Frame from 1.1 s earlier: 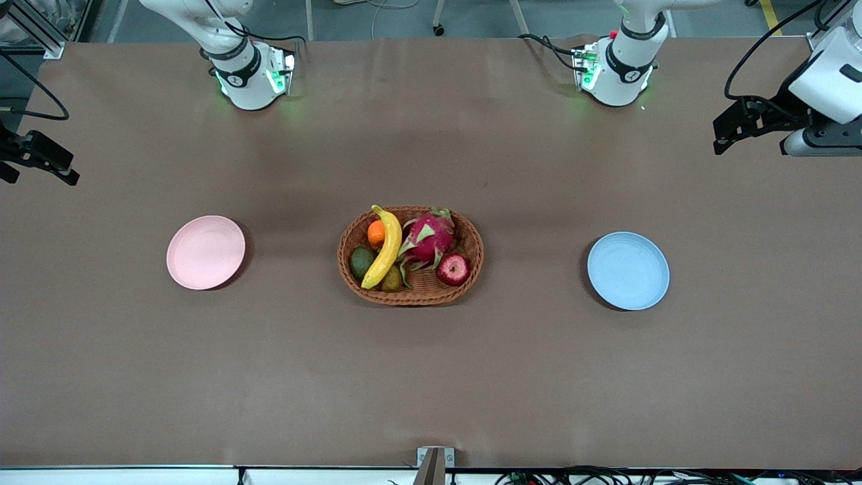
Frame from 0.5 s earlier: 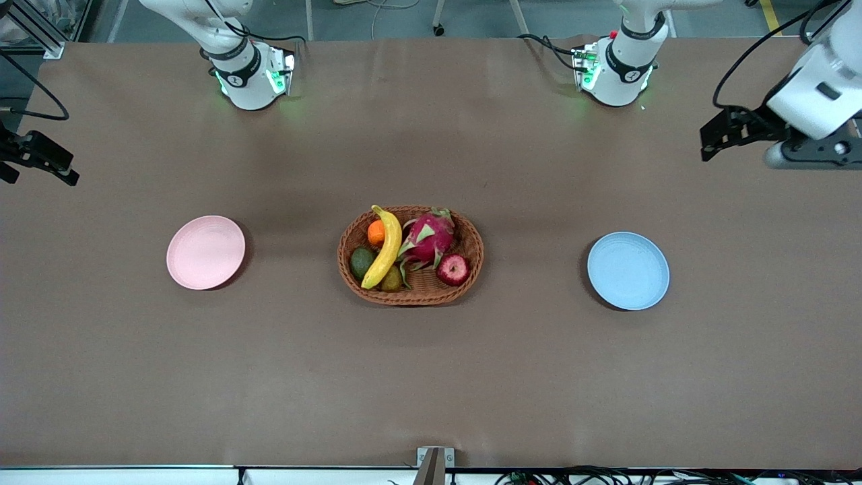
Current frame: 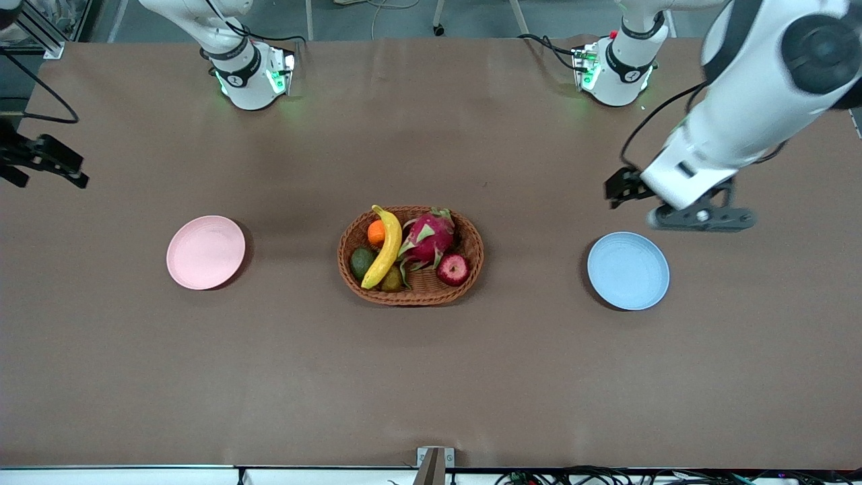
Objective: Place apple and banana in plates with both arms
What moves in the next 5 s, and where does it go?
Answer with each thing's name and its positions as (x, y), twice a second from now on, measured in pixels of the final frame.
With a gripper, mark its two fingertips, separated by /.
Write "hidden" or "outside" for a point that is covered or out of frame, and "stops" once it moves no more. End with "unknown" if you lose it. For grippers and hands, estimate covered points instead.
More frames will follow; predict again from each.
red apple: (454, 269) (454, 269) (454, 269) (454, 269) hidden hidden hidden hidden (576, 280) (610, 280) (638, 277)
robot's left gripper: (613, 205)/(666, 206) (514, 234)/(559, 229) (470, 257)/(510, 249) (446, 266)/(484, 256) (437, 268)/(472, 256) (437, 275)/(470, 262) (438, 278)/(464, 266) (456, 285)/(485, 270) (539, 291)/(570, 277) (605, 295)/(634, 278) (634, 288)/(663, 274)
robot's right gripper: (31, 184)/(87, 185) (173, 230)/(221, 218) (274, 256)/(313, 245) (346, 249)/(378, 241) (374, 237)/(399, 228) (377, 229)/(400, 221) (382, 224)/(402, 216) (379, 224)/(399, 216) (382, 225)/(402, 217) (383, 227)/(401, 219) (383, 231)/(396, 225)

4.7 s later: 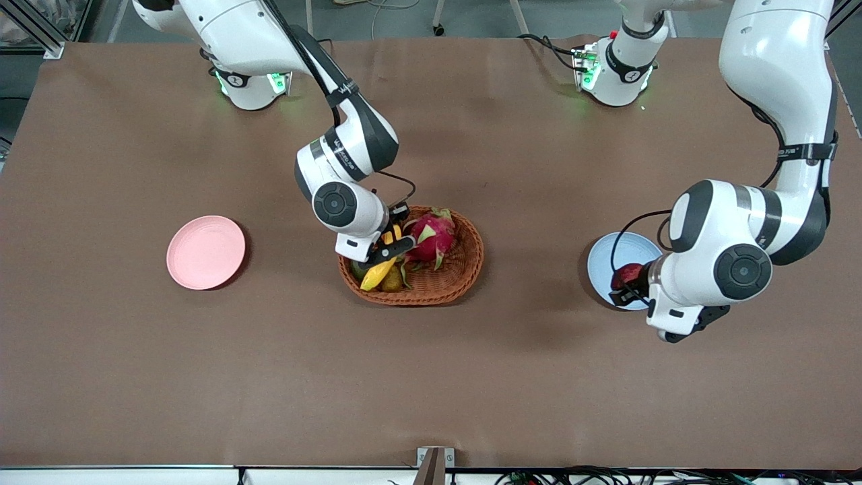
yellow banana: (384, 249) (373, 259) (248, 276) (182, 276) (173, 268) (185, 258) stops
robot's left gripper: (618, 292)/(646, 275) (630, 288)/(659, 275) (620, 279)/(646, 267) (621, 273)/(647, 262) (626, 287)/(660, 273) (640, 285)/(684, 271) (672, 261)/(727, 254) (669, 234)/(724, 228) (666, 225)/(720, 219) (668, 207)/(724, 201) (685, 188)/(744, 187)
robot's right gripper: (384, 228)/(397, 221) (378, 234)/(391, 227) (246, 254)/(264, 250) (170, 248)/(186, 241) (164, 242)/(177, 233) (176, 232)/(189, 223) (183, 231)/(197, 220) (131, 236)/(167, 213) (49, 227)/(102, 218) (9, 223)/(66, 225) outside/(52, 236)

